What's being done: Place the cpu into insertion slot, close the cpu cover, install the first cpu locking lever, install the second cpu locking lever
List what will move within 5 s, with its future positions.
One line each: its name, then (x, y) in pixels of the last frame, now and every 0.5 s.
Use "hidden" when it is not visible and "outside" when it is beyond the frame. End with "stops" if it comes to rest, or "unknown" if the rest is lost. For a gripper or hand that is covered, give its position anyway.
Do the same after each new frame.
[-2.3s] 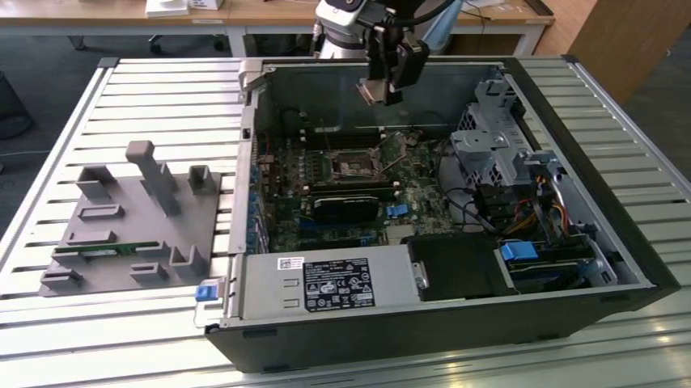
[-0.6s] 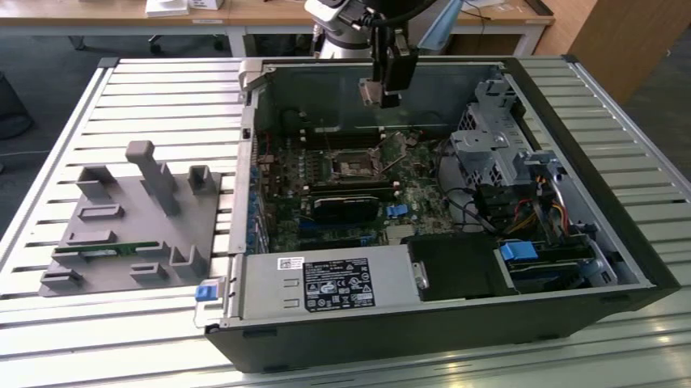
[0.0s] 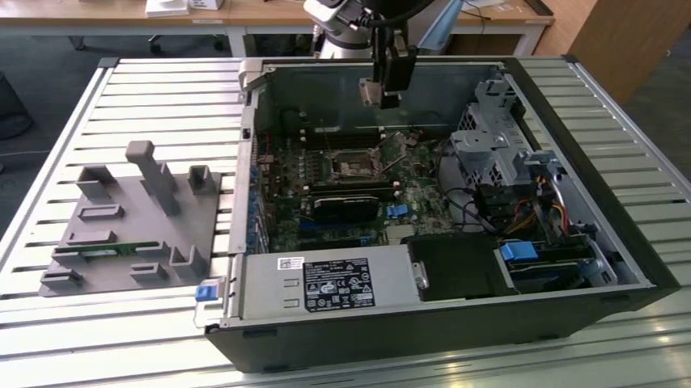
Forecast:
silver CPU chip: (375, 93) (375, 93) (375, 95) (375, 96) (375, 96) (375, 98) (374, 100) (374, 101) (374, 103) stops

